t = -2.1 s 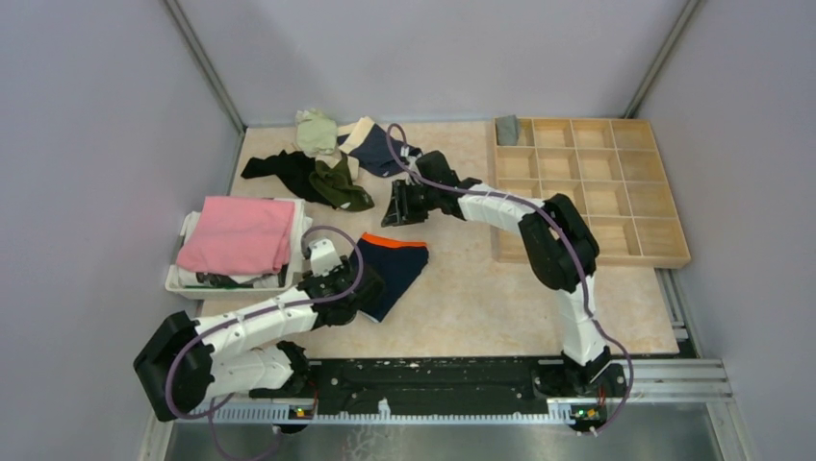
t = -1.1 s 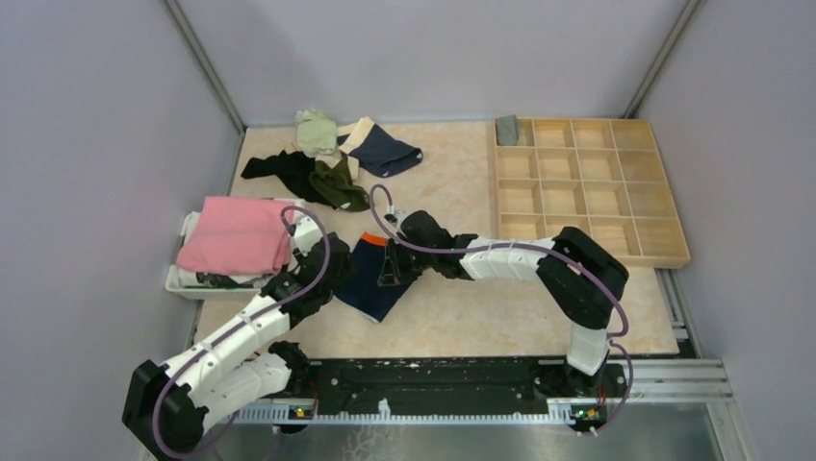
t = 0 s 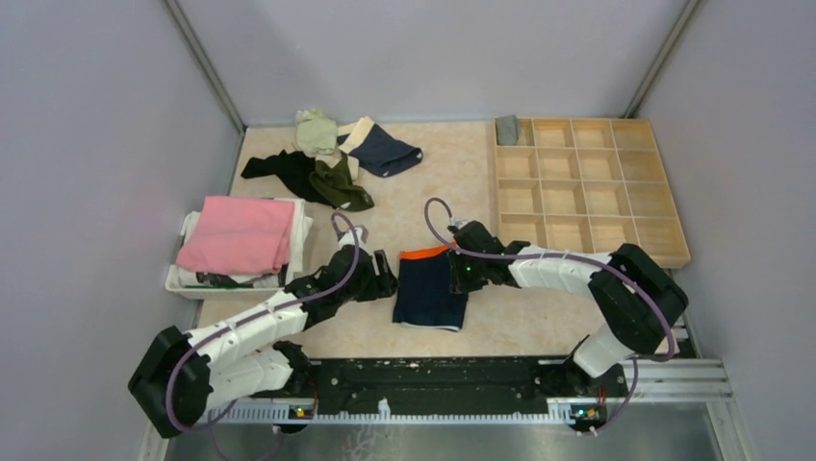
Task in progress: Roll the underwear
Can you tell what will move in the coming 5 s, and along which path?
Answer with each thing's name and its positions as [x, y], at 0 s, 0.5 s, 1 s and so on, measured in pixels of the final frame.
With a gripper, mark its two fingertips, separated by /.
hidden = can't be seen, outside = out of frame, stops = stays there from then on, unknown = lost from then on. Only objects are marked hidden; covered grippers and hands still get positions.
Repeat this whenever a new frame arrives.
robot's left gripper: [375, 286]/[398, 283] [386, 306]/[411, 305] [396, 318]/[418, 317] [399, 321]/[415, 321] [403, 322]/[406, 322] stops
robot's right gripper: [452, 289]/[453, 289] [459, 266]/[470, 264] [467, 259]/[477, 258] [469, 261]/[476, 260] [460, 264]/[478, 261] [412, 256]/[427, 253] [392, 266]/[406, 262] [395, 270]/[408, 266] [397, 271]/[411, 267] [404, 266]/[416, 262] [412, 264]/[416, 262]

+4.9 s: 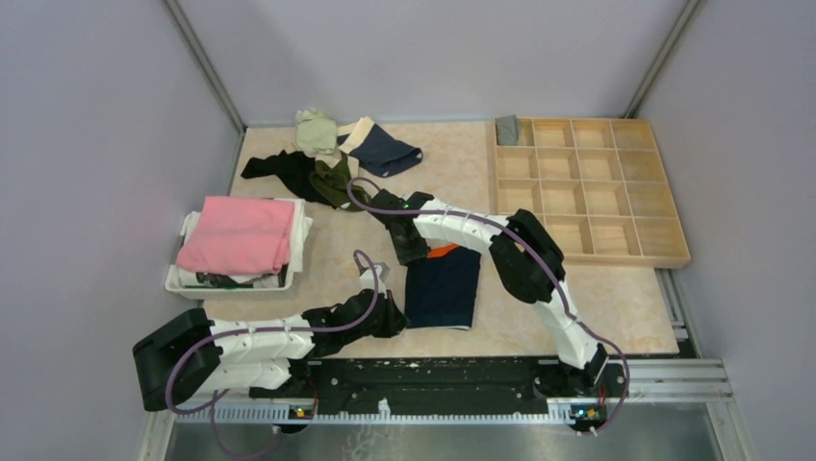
navy underwear with orange waistband: [442, 287] [441, 284] [436, 273] [434, 267] [435, 263] [435, 260] stops
robot's left gripper: [408, 321]/[408, 321] [406, 318]/[406, 318] [398, 296]/[398, 296] [398, 291]/[398, 291] [410, 284]/[410, 284] [385, 268]/[385, 268] [396, 263]/[396, 263] [408, 264]/[408, 264] [424, 265]/[424, 265] [432, 277]/[432, 277] [431, 283]/[431, 283]
robot's right gripper: [410, 264]/[416, 262] [414, 261]/[415, 261] [412, 235]/[412, 235] [436, 241]/[437, 241] [447, 238]/[447, 238] [431, 231]/[432, 231] [437, 226]/[438, 226] [447, 232]/[448, 232] stops

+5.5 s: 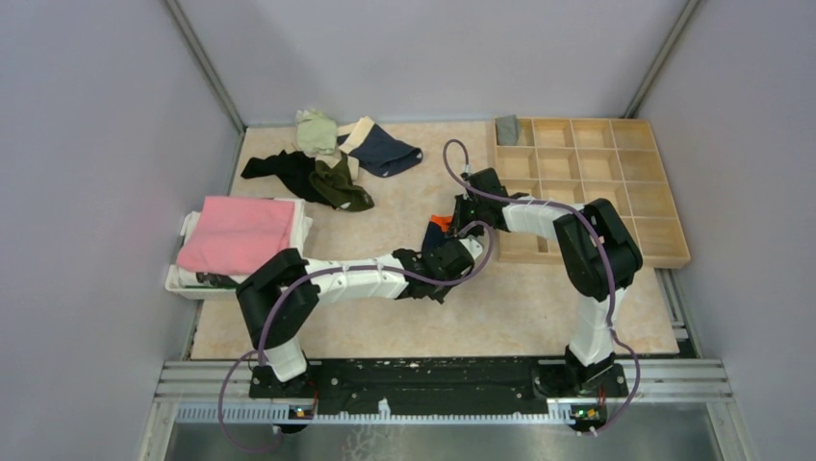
robot's left gripper: [438, 286]/[438, 286] [443, 290]/[443, 290] [444, 290]/[444, 290] [445, 290]/[445, 290] [444, 290]/[444, 290] [442, 293]/[442, 293] [430, 298]/[441, 307] [421, 276]/[441, 287] [401, 279]/[424, 286] [404, 280]/[423, 286] [415, 288]/[427, 293]
robot's right gripper: [447, 237]/[448, 237] [447, 236]/[447, 236] [457, 231]/[457, 231] [466, 234]/[466, 234] [464, 230]/[473, 231] [459, 223]/[468, 223] [460, 230]/[468, 230] [454, 227]/[456, 227] [444, 236]/[445, 236] stops

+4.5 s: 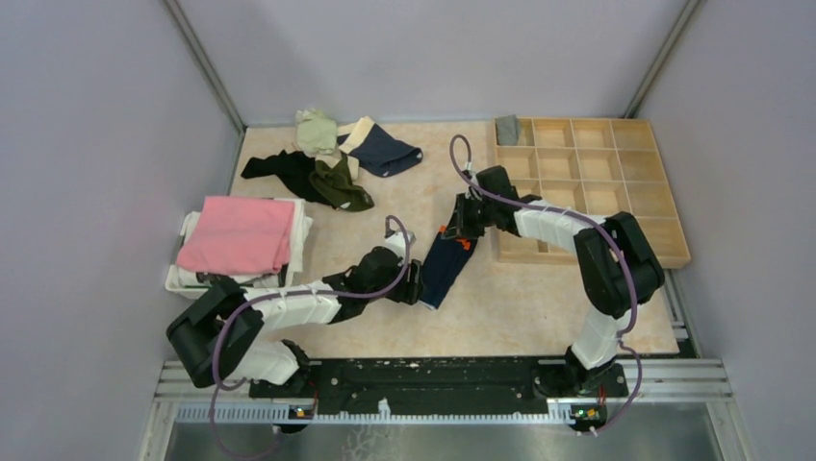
navy underwear with orange waistband: [446, 267] [446, 267] [445, 267] [431, 274] [429, 275] [426, 275] [429, 275] [438, 277] stops
robot's left gripper: [406, 281]/[424, 288] [415, 288]/[426, 293] [419, 293]/[421, 294] [396, 296]/[404, 299] [385, 302]/[403, 307] [376, 287]/[398, 290] [375, 288]/[397, 291] [392, 289]/[414, 294] [403, 296]/[424, 301] [408, 304]/[425, 308] [410, 310]/[423, 312]
robot's right gripper: [442, 237]/[443, 237] [444, 242]/[444, 242] [447, 241]/[447, 241] [443, 231]/[444, 231] [435, 268]/[436, 268] [416, 296]/[417, 296] [433, 298]/[434, 298] [443, 291]/[453, 289] [459, 296]/[478, 297] [473, 270]/[492, 265] [466, 281]/[481, 266]

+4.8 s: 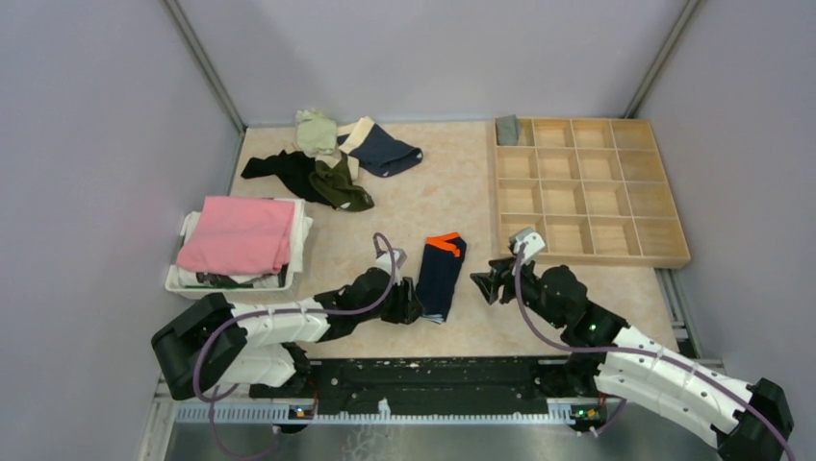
navy underwear with orange waistband: [440, 276] [440, 276] [440, 276] [440, 276] [440, 276] [440, 276] [440, 276] [438, 279] [434, 288] [430, 299] [427, 308]
robot's left gripper: [410, 307]/[424, 310] [414, 313]/[423, 314] [413, 312]/[424, 314] [404, 301]/[420, 302] [400, 292]/[419, 293] [404, 291]/[423, 293] [405, 291]/[424, 293] [403, 288]/[422, 291] [429, 292]/[429, 292] [423, 304]/[423, 304] [417, 327]/[417, 327]
robot's right gripper: [472, 273]/[488, 262] [462, 292]/[470, 273] [462, 320]/[460, 300] [457, 320]/[451, 302] [456, 319]/[448, 304] [449, 318]/[441, 304] [444, 317]/[440, 311] [441, 315]/[441, 314] [439, 325]/[439, 325] [434, 344]/[433, 344] [434, 346]/[434, 346]

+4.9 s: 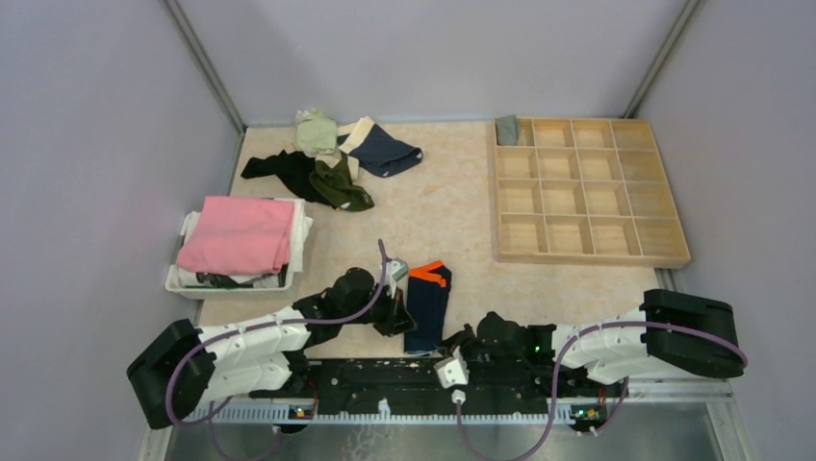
robot's right gripper: [435, 346]/[434, 345] [434, 346]/[434, 345] [436, 346]/[436, 345] [441, 338]/[441, 338] [444, 335]/[444, 335] [444, 325]/[444, 325] [443, 320]/[444, 319] [440, 323]/[441, 323] [441, 323]/[441, 323] [440, 323]/[441, 323] [440, 310]/[446, 308]

